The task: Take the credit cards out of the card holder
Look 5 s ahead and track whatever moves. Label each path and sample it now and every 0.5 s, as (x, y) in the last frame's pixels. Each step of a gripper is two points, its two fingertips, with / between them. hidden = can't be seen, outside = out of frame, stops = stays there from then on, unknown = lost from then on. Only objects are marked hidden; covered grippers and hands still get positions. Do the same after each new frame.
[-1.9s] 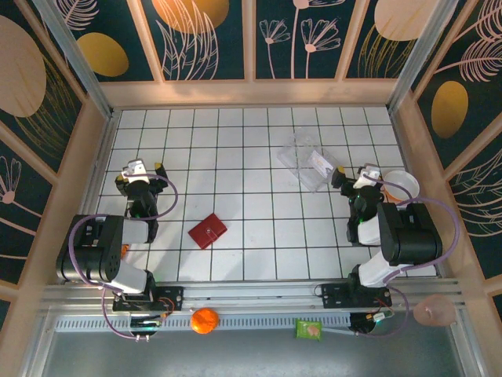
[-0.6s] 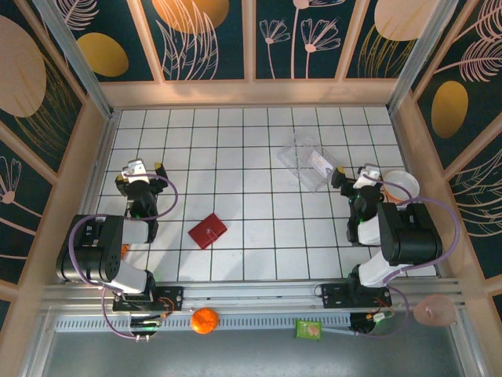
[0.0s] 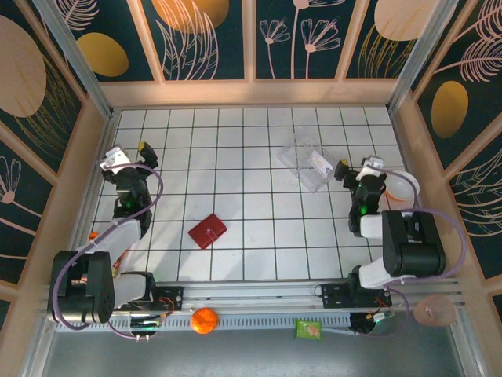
clear acrylic card stand: (309, 161) (309, 161) (309, 161) (309, 161) (308, 160) (307, 159) (298, 160) (289, 160) (272, 166) (254, 175) (251, 176)
robot's left gripper: (113, 160)/(139, 145) (118, 169)/(132, 147) (146, 157)/(158, 142) (161, 161)/(171, 149) (166, 163)/(174, 153) (169, 161)/(176, 153) (171, 162)/(178, 154) (173, 163)/(181, 155) (174, 164)/(181, 156) (175, 165)/(182, 157) (179, 173)/(190, 163)
robot's right gripper: (346, 161)/(373, 169) (359, 146)/(378, 165) (343, 147)/(355, 161) (313, 174)/(326, 185) (316, 186)/(324, 193) (316, 182)/(321, 187) (317, 181)/(320, 183) (307, 181)/(310, 182) (291, 184)/(294, 184) (280, 190)/(283, 190) (277, 192)/(289, 193)

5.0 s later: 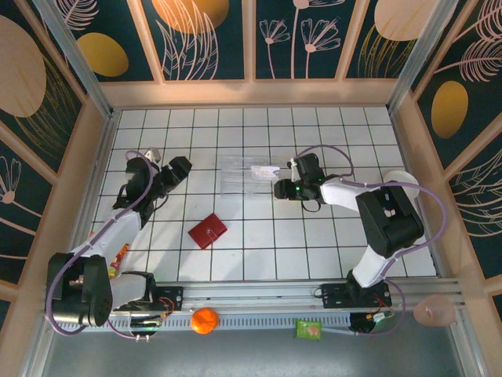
red card holder: (208, 231) (208, 231) (208, 231) (208, 231) (208, 231) (208, 231) (208, 231) (207, 232) (204, 234) (229, 217) (238, 210)
robot's left gripper: (179, 172)/(189, 162) (185, 193)/(193, 185) (188, 196)/(195, 190) (208, 191)/(212, 189) (220, 188)/(225, 186) (194, 180)/(209, 171) (169, 195)/(191, 181) (168, 199)/(190, 186) (169, 202)/(191, 189) (193, 198)/(210, 189) (219, 198)/(230, 196)
robot's right gripper: (277, 192)/(289, 192) (278, 200)/(284, 200) (272, 208)/(276, 208) (282, 196)/(287, 197) (288, 198)/(293, 199) (257, 205)/(270, 203) (224, 220)/(237, 217) (216, 222)/(226, 219) (216, 226)/(217, 225) (240, 208)/(240, 208) (242, 207)/(242, 206)

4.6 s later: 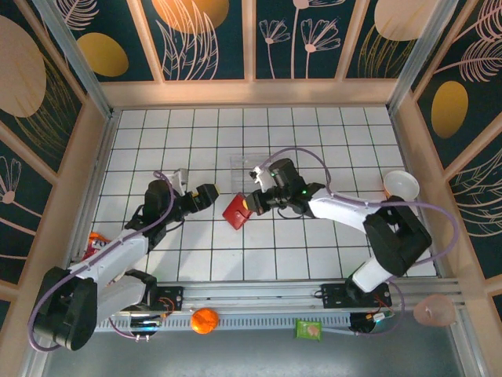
red card holder: (238, 210) (238, 210) (239, 210) (239, 207) (237, 203) (232, 196) (224, 189) (215, 181) (211, 179) (210, 181) (211, 184)
robot's left gripper: (202, 195)/(217, 189) (224, 198)/(233, 198) (229, 199)/(237, 201) (230, 197)/(236, 198) (232, 197)/(235, 198) (228, 195)/(233, 196) (228, 195)/(228, 195) (209, 180)/(210, 180) (205, 180)/(205, 179) (203, 180)/(204, 180) (204, 184)/(205, 183)
robot's right gripper: (245, 204)/(245, 204) (243, 204)/(243, 204) (246, 198)/(246, 197) (246, 198)/(246, 198) (244, 187)/(244, 187) (243, 184)/(243, 184) (243, 181)/(243, 181) (234, 171)/(246, 171) (213, 172)/(226, 172) (209, 175)/(222, 175) (215, 177)/(222, 177)

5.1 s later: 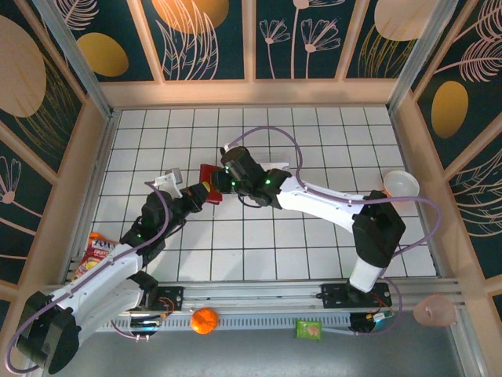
red card holder: (211, 185) (213, 186) (218, 184) (224, 183) (227, 183) (255, 196) (262, 209) (244, 202) (234, 198) (226, 192) (225, 191)
robot's left gripper: (204, 184)/(205, 184) (206, 186)/(207, 186) (208, 184)/(209, 184) (216, 182)/(217, 183) (219, 183)/(220, 183) (204, 182)/(219, 181) (209, 186)/(224, 185) (225, 194)/(233, 198) (231, 195)/(231, 195) (221, 188)/(221, 188) (220, 188)/(221, 188)
robot's right gripper: (216, 177)/(220, 177) (222, 181)/(222, 181) (241, 186)/(252, 185) (236, 179)/(246, 175) (232, 179)/(234, 178) (256, 188)/(257, 188) (270, 209)/(272, 208) (250, 194)/(251, 193) (239, 194)/(243, 192) (230, 195)/(242, 190) (244, 197)/(255, 194)

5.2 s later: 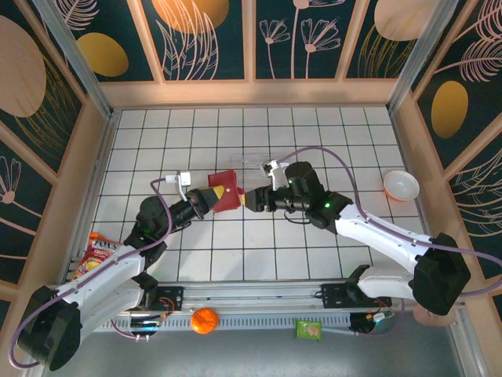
red card holder: (225, 191) (230, 200) (236, 209) (249, 220) (252, 229) (250, 230) (263, 226) stops
robot's left gripper: (220, 188)/(221, 188) (221, 188)/(221, 188) (228, 199)/(229, 199) (227, 225)/(235, 221) (216, 203)/(232, 199) (215, 207)/(230, 204) (236, 212)/(246, 211) (265, 211)/(271, 212) (279, 217)/(281, 217) (278, 216)/(280, 216) (240, 211)/(250, 211)
robot's right gripper: (243, 198)/(253, 195) (242, 198)/(245, 197) (256, 208)/(256, 208) (268, 224)/(269, 224) (251, 220)/(251, 220) (282, 224)/(282, 224) (296, 229)/(296, 229) (293, 226)/(300, 228) (301, 215)/(303, 216) (284, 228)/(284, 228) (288, 228)/(288, 228)

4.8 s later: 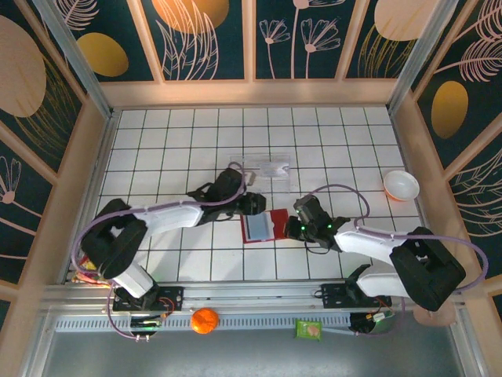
robot's left gripper: (256, 204)/(265, 204) (236, 220)/(249, 219) (243, 221)/(251, 220) (237, 225)/(244, 223) (239, 224)/(241, 223) (241, 221)/(241, 221) (243, 220)/(243, 220) (243, 219)/(243, 219) (243, 220)/(243, 220) (247, 220)/(247, 220) (253, 220)/(253, 220)
robot's right gripper: (287, 229)/(288, 229) (287, 228)/(288, 228) (287, 227)/(287, 227) (286, 227)/(286, 227) (285, 227)/(286, 227) (285, 226)/(286, 226) (256, 220)/(274, 218) (252, 225)/(270, 221) (252, 229)/(269, 224) (254, 227)/(267, 225) (259, 227)/(267, 226)

